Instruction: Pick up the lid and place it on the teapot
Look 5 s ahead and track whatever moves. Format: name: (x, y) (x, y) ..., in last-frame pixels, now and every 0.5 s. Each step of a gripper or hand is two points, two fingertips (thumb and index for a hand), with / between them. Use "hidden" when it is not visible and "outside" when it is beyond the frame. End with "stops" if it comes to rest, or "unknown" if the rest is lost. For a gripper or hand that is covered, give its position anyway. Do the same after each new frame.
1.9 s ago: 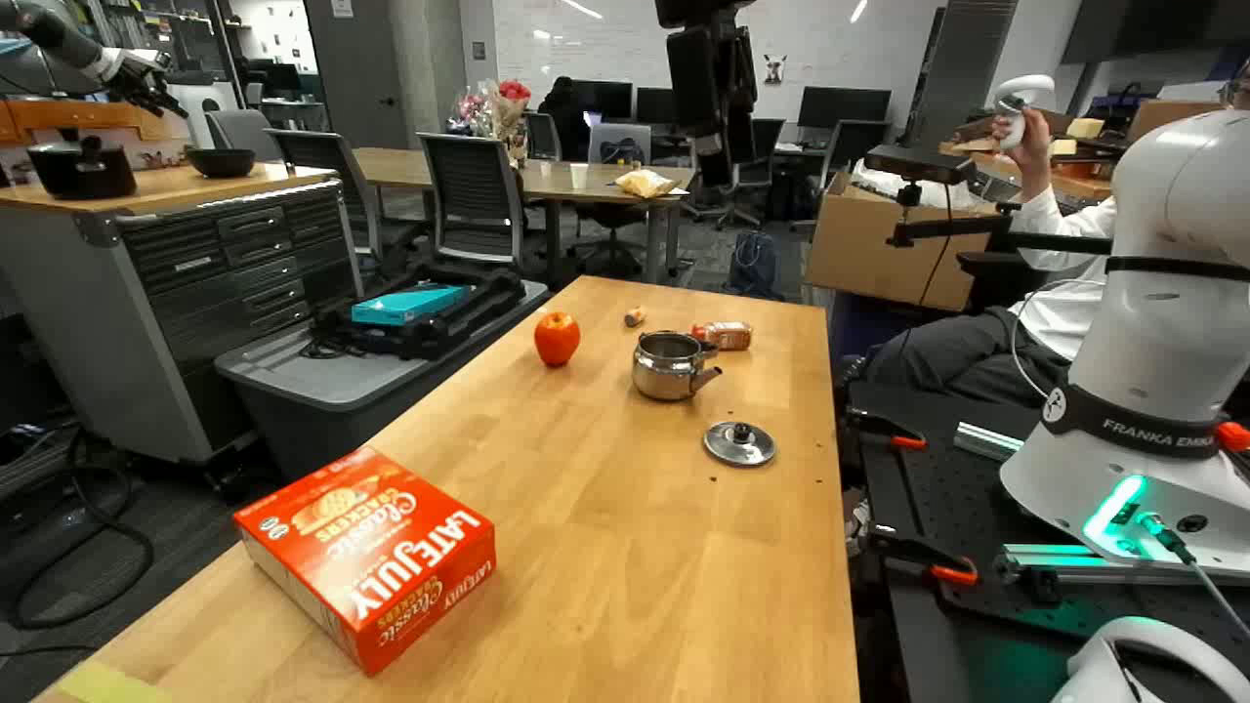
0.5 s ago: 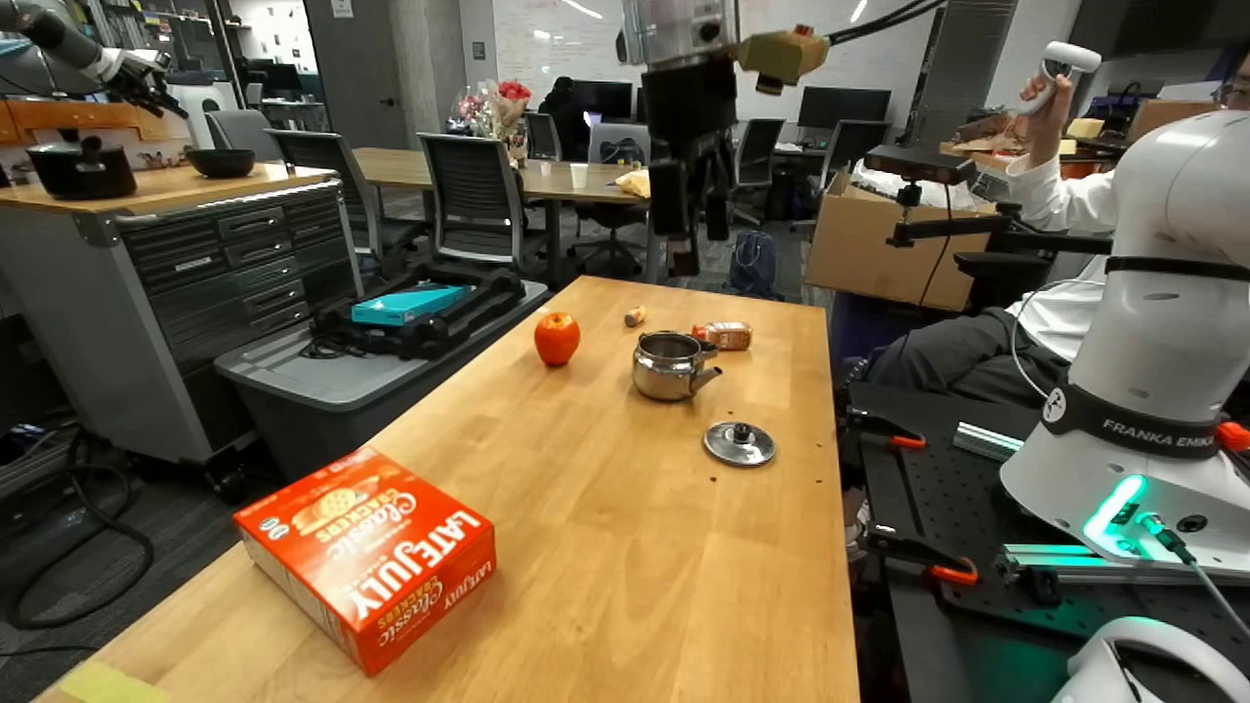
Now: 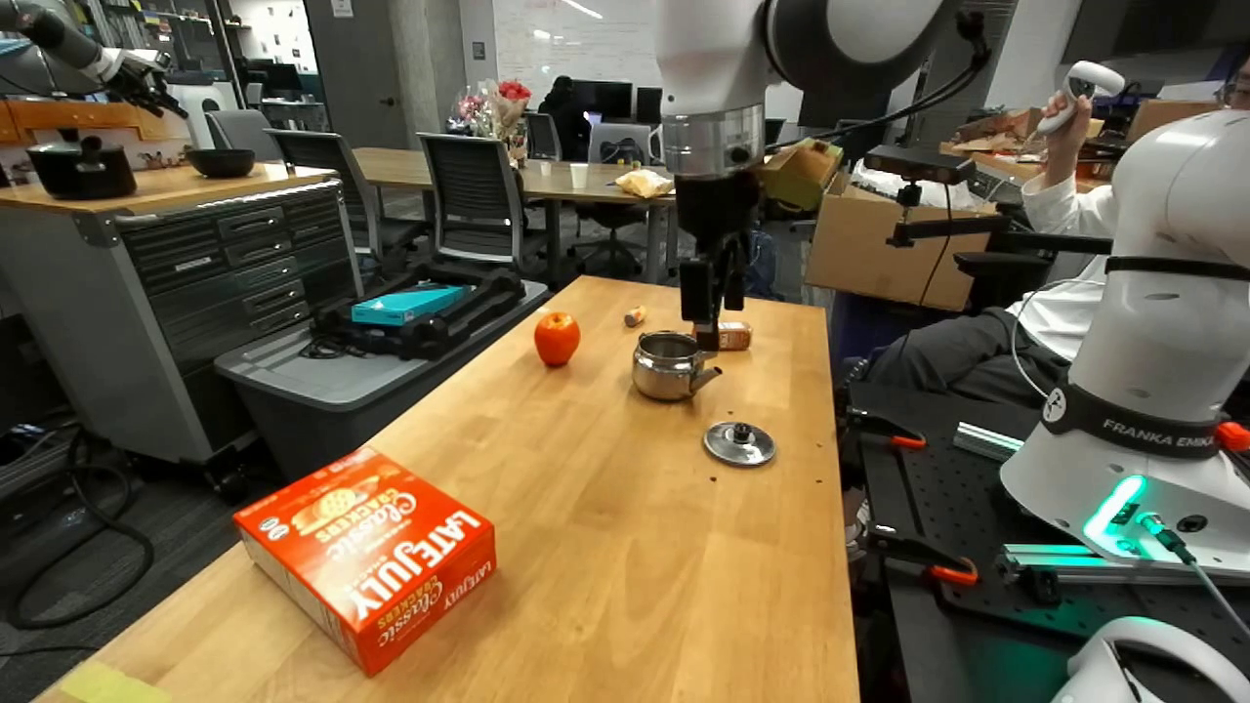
round metal lid with black knob: (738, 443) (738, 443) (738, 443) (738, 443) (738, 443) (735, 444) (732, 445) (729, 445) (728, 427) (719, 390) (698, 359)
human hand: (1080, 98)/(1047, 107) (1071, 134)/(1034, 142) (1069, 159)/(1030, 166) (1073, 177)/(1035, 181) (1078, 183)/(1041, 187) (1081, 179)/(1043, 182) (1083, 174)/(1044, 177) (1083, 154)/(1045, 156) (1064, 124)/(1028, 129) (1041, 112)/(1009, 122) (1021, 115)/(993, 127)
gripper: (732, 308)/(709, 346) (746, 335)/(725, 370) (743, 353)/(728, 386) (741, 384)/(731, 420) (743, 408)/(734, 445) (748, 423)/(741, 454) (737, 430)/(734, 442) (735, 430)/(732, 441) (731, 415)/(729, 426) (729, 376)/(726, 386) (704, 345)/(699, 354)

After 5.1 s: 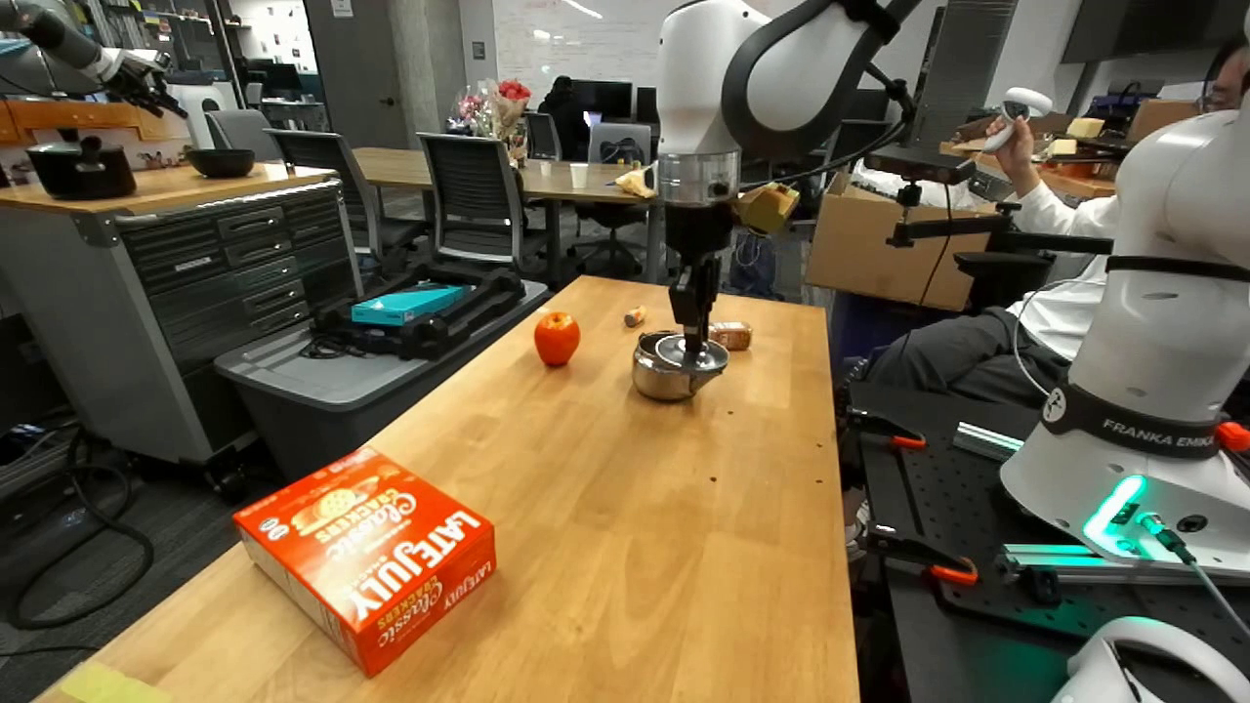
round metal lid with black knob: (691, 351) (678, 327) (676, 314) (672, 315) (668, 316) (665, 324) (665, 332) (666, 339) stops
human hand: (1016, 117)/(988, 129) (1003, 126)/(978, 136) (998, 141)/(973, 148) (992, 152)/(970, 158) (986, 164)/(967, 168) (985, 173)/(965, 177) (986, 179)/(967, 183) (989, 182)/(969, 186) (990, 183)/(970, 187) (996, 182)/(974, 187) (1003, 179)/(980, 185)
gripper: (699, 339)/(693, 348) (685, 315)/(677, 321) (685, 303)/(676, 308) (684, 305)/(674, 309) (678, 306)/(667, 311) (673, 313)/(662, 318) (673, 322)/(662, 327) stops

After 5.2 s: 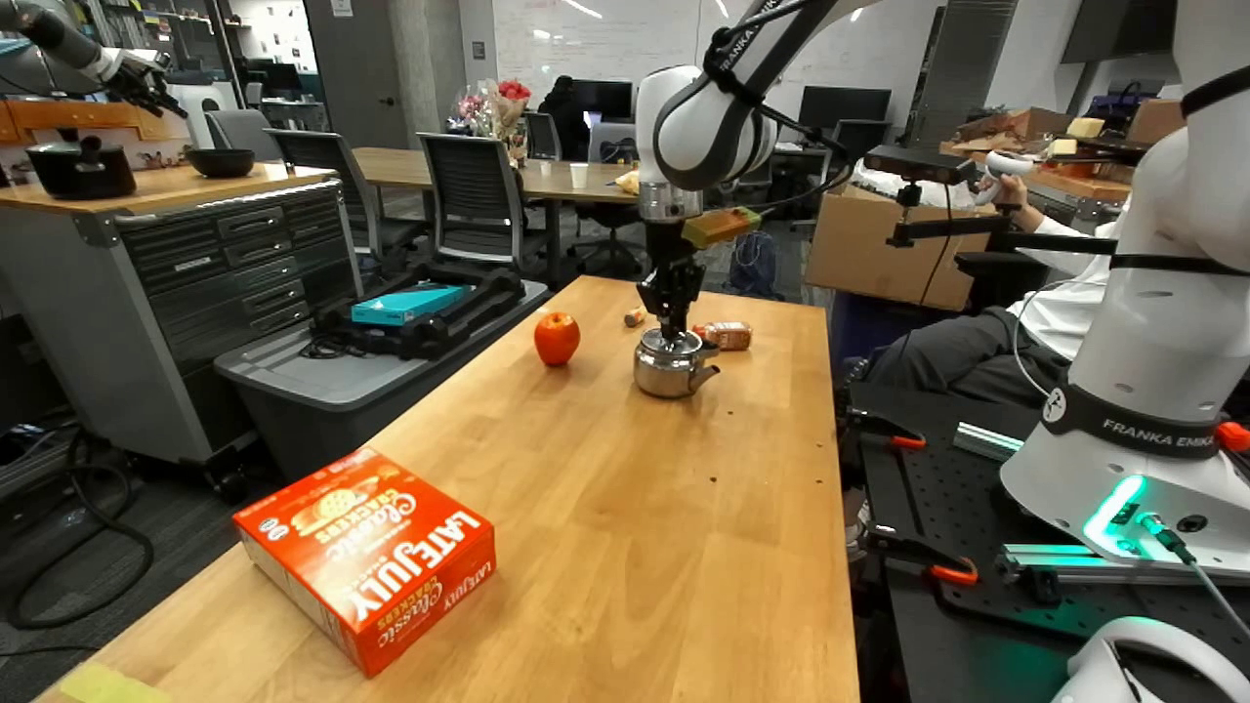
human hand: (1006, 178)/(982, 184) (1006, 176)/(982, 184) (1009, 171)/(982, 180) (1026, 148)/(997, 155) (1042, 124)/(1012, 130) (1054, 106)/(1022, 112) (1063, 87)/(1029, 93) (1068, 64)/(1035, 73) (1073, 41)/(1040, 52) (1064, 92)/(1036, 110) (1050, 171)/(1028, 196)
gripper: (679, 331)/(669, 336) (682, 331)/(672, 337) (690, 323)/(665, 338) (694, 316)/(662, 335) (697, 310)/(670, 332) (699, 301)/(681, 328) (699, 297)/(689, 325) (721, 294)/(719, 318) (754, 266)/(753, 288) (761, 244)/(762, 263) (761, 243)/(762, 262)

